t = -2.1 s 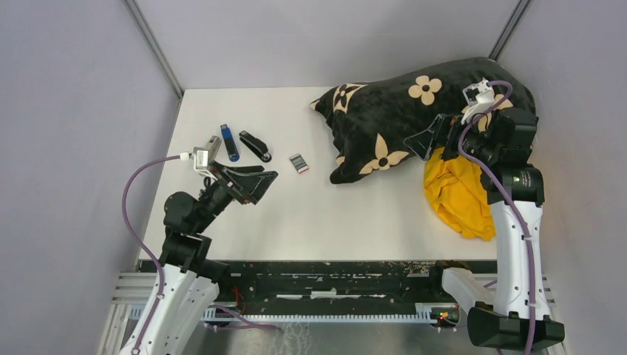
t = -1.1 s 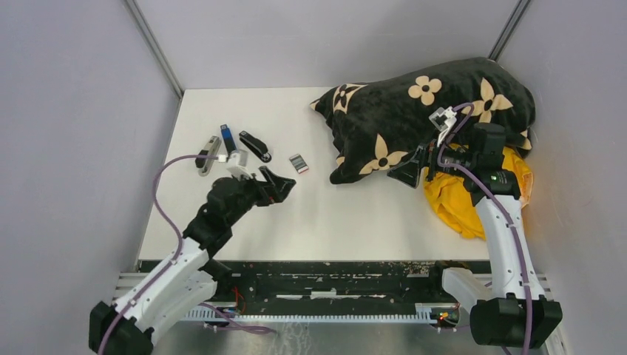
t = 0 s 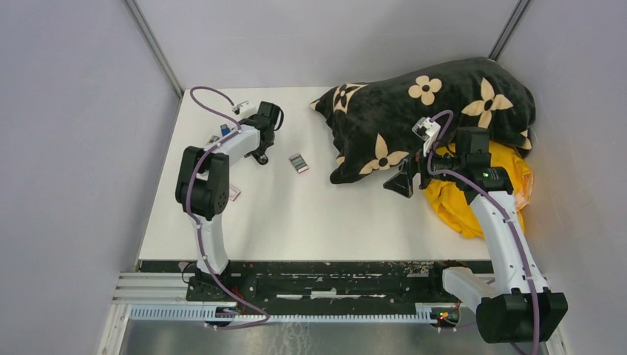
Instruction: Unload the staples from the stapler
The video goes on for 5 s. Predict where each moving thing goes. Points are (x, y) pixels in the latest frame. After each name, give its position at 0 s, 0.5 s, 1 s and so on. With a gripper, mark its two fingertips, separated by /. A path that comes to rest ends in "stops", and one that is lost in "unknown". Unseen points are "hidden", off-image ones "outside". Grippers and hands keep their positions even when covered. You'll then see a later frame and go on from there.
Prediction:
black stapler: (256, 149) (256, 150) (270, 170) (305, 176) (330, 178) (342, 174) (345, 171) (347, 170) (347, 172) (346, 179) (347, 184)
robot's left gripper: (246, 151)/(259, 145) (256, 150)/(260, 148) (261, 167)/(267, 165) (298, 190)/(303, 191) (316, 187)/(320, 190) (330, 181)/(333, 185) (332, 180)/(334, 184) (335, 183)/(337, 187) (336, 182)/(339, 189) (322, 178)/(335, 196) (330, 191)/(342, 208)
robot's right gripper: (384, 184)/(398, 167) (383, 184)/(398, 168) (379, 186)/(391, 169) (359, 198)/(364, 183) (350, 201)/(352, 185) (340, 192)/(341, 178) (340, 192)/(338, 180) (340, 190)/(339, 184) (341, 193)/(340, 186) (344, 201)/(343, 195) (347, 208)/(347, 200)

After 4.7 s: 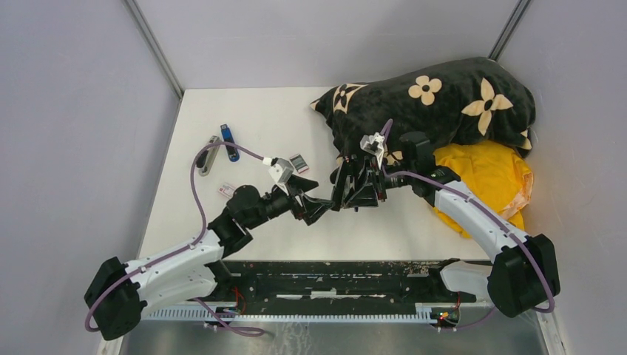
black stapler: (346, 182) (348, 184) (348, 192) (348, 197) (347, 195) (345, 185) (336, 179) (294, 150) (265, 122) stops
robot's left gripper: (320, 184)/(334, 202) (338, 196)/(345, 209) (339, 203)/(341, 209) (337, 206)/(339, 212) (335, 208)/(337, 213) (344, 194)/(346, 199) (335, 193)/(338, 196) (274, 167)/(279, 166) (262, 127)/(266, 123) (264, 120)/(267, 116) (266, 125)/(270, 121)
robot's right gripper: (346, 204)/(345, 196) (348, 209)/(347, 201) (357, 210)/(357, 199) (381, 206)/(382, 195) (382, 206)/(383, 195) (357, 200)/(357, 191) (357, 205)/(356, 186) (360, 201)/(362, 182) stops

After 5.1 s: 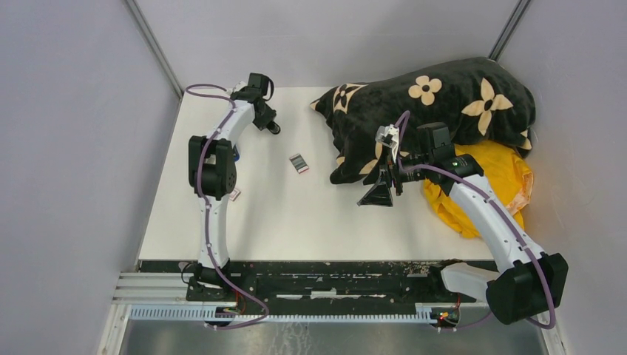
blue stapler: (229, 142) (229, 142) hidden (229, 142) (229, 142) (229, 142) (229, 142) (229, 142) (229, 142) (230, 144) (239, 153)
robot's left gripper: (266, 126)/(271, 121) (263, 132)/(275, 121) (250, 160)/(266, 152) (233, 143)/(250, 134) (222, 146)/(238, 136) (224, 152)/(235, 145) (226, 151)/(234, 146) (226, 154)/(235, 149) (226, 151)/(235, 146) (228, 150)/(234, 147) (233, 161)/(240, 157)

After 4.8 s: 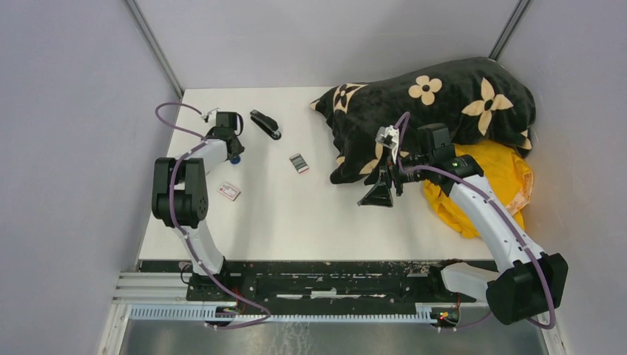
blue stapler: (231, 146) (254, 167) (274, 183) (292, 197) (295, 202) (295, 203) (294, 203) (304, 195) (322, 183) (341, 174) (351, 171)
robot's left gripper: (229, 154)/(235, 151) (248, 175)/(255, 172) (272, 191)/(278, 190) (282, 205)/(289, 206) (285, 209)/(298, 212) (285, 192)/(307, 197) (288, 197)/(297, 200) (292, 196)/(299, 197) (323, 185)/(328, 187) (334, 173)/(338, 176) (344, 172)/(346, 174)
robot's right gripper: (361, 200)/(364, 182) (358, 202)/(360, 185) (353, 197)/(355, 186) (353, 198)/(355, 186) (354, 198)/(356, 186) (355, 197)/(357, 186) (356, 197)/(358, 186) (356, 196)/(358, 185) (353, 198)/(353, 184) (351, 198)/(351, 184) (344, 195)/(344, 180)

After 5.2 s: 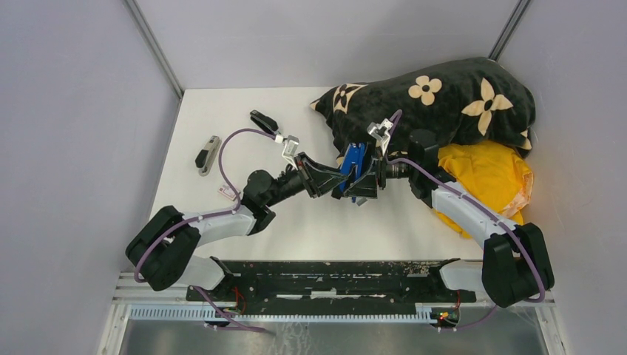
blue stapler: (353, 171) (352, 173) (348, 185) (345, 188) (345, 188) (347, 192) (347, 192) (349, 191) (344, 192) (309, 172) (284, 158)
robot's left gripper: (345, 172)/(347, 175) (345, 175)/(346, 178) (341, 190)/(343, 195) (336, 195)/(338, 200) (336, 194)/(338, 199) (338, 197)/(340, 202) (339, 197)/(341, 202) (349, 196)/(351, 200) (347, 196)/(349, 200) (312, 177)/(315, 178) (266, 161)/(271, 158)
robot's right gripper: (344, 192)/(343, 179) (344, 193)/(344, 187) (351, 206)/(351, 198) (363, 207)/(364, 199) (370, 202)/(373, 193) (376, 201)/(378, 191) (379, 200)/(380, 190) (361, 206)/(362, 197) (355, 216)/(354, 200) (358, 209)/(359, 190) (352, 197)/(356, 181)

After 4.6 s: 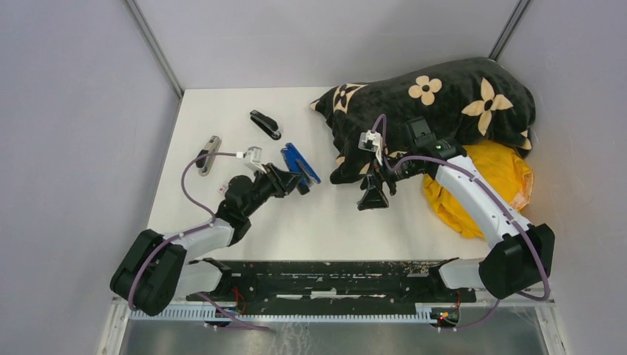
blue stapler: (301, 167) (280, 155) (260, 144) (250, 139) stops
grey and black stapler: (208, 155) (208, 155) (208, 155) (208, 155) (208, 155) hidden hidden (208, 155) (209, 154) (216, 152) (224, 151)
robot's left gripper: (299, 174)/(303, 174) (261, 157)/(266, 154) (249, 134)/(253, 130) (245, 139)/(249, 135) (243, 138)/(252, 129) (245, 142)/(255, 132) (217, 150)/(231, 139) (191, 154)/(202, 136) (188, 165)/(197, 145) (210, 160)/(217, 145) (223, 160)/(232, 146)

